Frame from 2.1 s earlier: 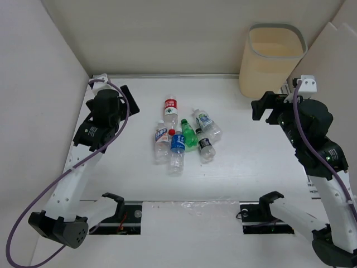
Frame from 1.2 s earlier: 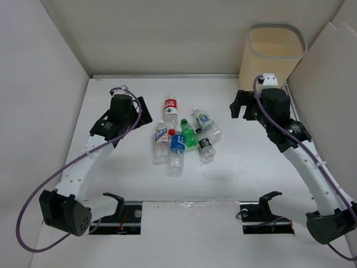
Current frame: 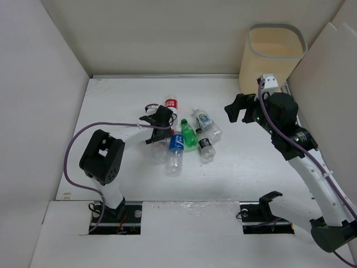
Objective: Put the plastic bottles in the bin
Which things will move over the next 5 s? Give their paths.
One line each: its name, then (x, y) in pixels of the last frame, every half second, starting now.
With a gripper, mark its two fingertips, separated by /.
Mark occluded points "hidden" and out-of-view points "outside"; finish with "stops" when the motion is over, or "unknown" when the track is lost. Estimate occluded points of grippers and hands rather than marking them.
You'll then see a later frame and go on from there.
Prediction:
clear bottle with blue and orange label: (160, 142) (156, 126) (180, 90) (192, 94) (210, 77) (267, 19) (276, 35) hidden hidden hidden hidden
clear bottle with red label and red cap: (171, 114) (173, 113) (173, 115) (173, 115) (173, 115) (173, 115) (173, 115) (173, 115) (173, 115) (162, 108) (156, 91)
clear bottle with blue label: (176, 152) (182, 152) stops
robot's left gripper: (153, 140)/(166, 136) (149, 123)/(157, 119) (179, 90)/(187, 90) (193, 95)/(199, 98) (173, 78)/(192, 76) (155, 81)/(177, 76) (151, 82)/(172, 79) (163, 88)/(182, 93) (171, 101)/(187, 107) (174, 104)/(181, 106) (151, 90)/(157, 89)
robot's right gripper: (225, 107)/(245, 103) (213, 113)/(229, 105) (189, 126)/(194, 110) (176, 122)/(182, 110) (192, 97)/(201, 91) (247, 24)/(259, 26) (265, 28)/(283, 34) (263, 29)/(283, 36) (223, 85)/(240, 85) (221, 89)/(237, 87) (206, 95)/(220, 88)

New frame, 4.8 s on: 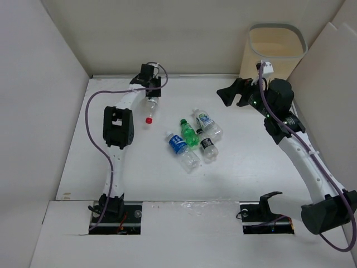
clear bottle with red label and red cap: (152, 103) (164, 71) (181, 87) (186, 85) (269, 24) (285, 25) hidden hidden hidden hidden hidden
clear bottle with blue label: (184, 151) (184, 151) (184, 151) (184, 151) (184, 151) (184, 151) (184, 151) (184, 151) (181, 151) (173, 153) (171, 96)
robot's left gripper: (154, 95)/(160, 95) (169, 52)/(175, 52) (190, 69)/(194, 70) (189, 68)/(194, 72) (152, 65)/(167, 60) (151, 92)/(167, 87) (162, 114)/(179, 105) (167, 137)/(183, 126) (171, 152)/(184, 140) (166, 151)/(171, 145) (165, 91)/(171, 86)
robot's right gripper: (217, 91)/(233, 87) (187, 100)/(196, 91) (174, 99)/(182, 89) (174, 90)/(177, 87) (258, 24)/(264, 26) (278, 23)/(285, 28) (277, 15)/(293, 26) (238, 53)/(255, 59) (229, 71)/(244, 75) (230, 70)/(246, 72) (187, 113)/(193, 103)

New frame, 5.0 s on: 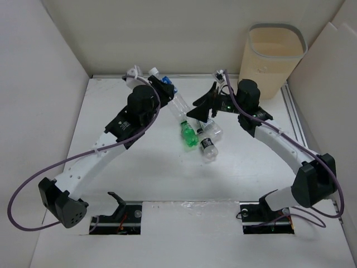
clear bottle with blue label: (171, 94) (181, 83) (202, 66) (275, 18) (281, 27) hidden hidden hidden hidden hidden hidden
green bottle: (189, 133) (189, 133) (189, 133) (189, 133) (189, 133) (189, 133) (189, 133) (186, 134) (176, 121) (177, 92) (187, 90)
robot's left gripper: (165, 91)/(171, 86) (178, 83)/(185, 80) (172, 83)/(191, 76) (169, 90)/(188, 83) (172, 98)/(191, 93) (174, 112)/(193, 106) (178, 131)/(195, 125) (182, 134)/(190, 131) (171, 122)/(180, 118) (176, 91)/(184, 90) (182, 92)/(190, 92)
robot's right gripper: (187, 113)/(193, 103) (176, 114)/(179, 104) (189, 89)/(193, 85) (255, 32)/(262, 36) (269, 23)/(282, 35) (266, 33)/(279, 44) (246, 64)/(262, 70) (241, 72)/(257, 77) (215, 92)/(227, 89) (187, 116)/(188, 107) (174, 108)/(173, 98)

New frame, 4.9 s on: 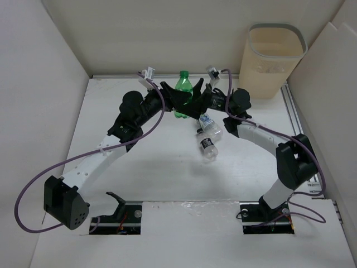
green bottle: (183, 95) (201, 74) (246, 35) (274, 28) hidden hidden hidden hidden hidden hidden hidden
small clear bottle with black label: (206, 145) (206, 145) (206, 145) (206, 145) (206, 145) (206, 145) (206, 145) (199, 149) (187, 129) hidden (224, 59)
robot's left gripper: (182, 92)/(190, 93) (175, 90)/(190, 88) (156, 86)/(173, 77) (167, 102)/(184, 96) (176, 123)/(194, 117) (189, 136)/(206, 128) (194, 142)/(209, 134) (195, 143)/(203, 138) (178, 122)/(189, 118) (182, 105)/(194, 102) (176, 99)/(197, 92)
robot's right gripper: (176, 108)/(176, 98) (173, 106)/(173, 100) (235, 36)/(241, 37) (267, 21)/(278, 33) (274, 22)/(286, 37) (252, 64)/(268, 74) (253, 74)/(269, 81) (250, 79)/(266, 84) (209, 113)/(218, 108) (186, 129)/(189, 118) (188, 111)/(192, 105)

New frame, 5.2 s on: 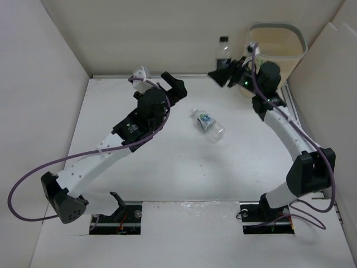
small clear bottle with black label: (224, 59) (276, 32) hidden hidden hidden hidden hidden hidden hidden hidden hidden
clear bottle with green, white and blue label: (209, 124) (209, 124) (209, 124) (209, 124) (210, 123) (199, 111) (198, 103) (201, 97) (228, 64) (275, 34) (273, 54)
robot's left gripper: (162, 93)/(182, 81) (165, 100)/(186, 92) (184, 117)/(204, 112) (192, 123)/(209, 115) (200, 123)/(212, 114) (194, 118)/(201, 114) (198, 91)/(206, 88) (195, 96)/(207, 93) (169, 90)/(186, 79) (152, 102)/(169, 91) (150, 106)/(169, 97)
robot's right gripper: (209, 72)/(216, 70) (263, 30)/(275, 39) (276, 30)/(288, 43) (254, 69)/(269, 76) (241, 80)/(254, 84) (227, 106)/(240, 104) (199, 121)/(209, 114) (196, 113)/(202, 111) (222, 68)/(229, 67) (267, 35)/(280, 44) (279, 25)/(294, 38)

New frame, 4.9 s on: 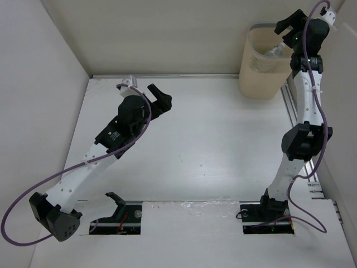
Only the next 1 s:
robot's left gripper: (151, 106)/(170, 96) (136, 97)/(158, 86) (117, 103)/(140, 93)
robot's right gripper: (279, 23)/(293, 35) (265, 46)/(286, 54) (257, 98)/(281, 100)

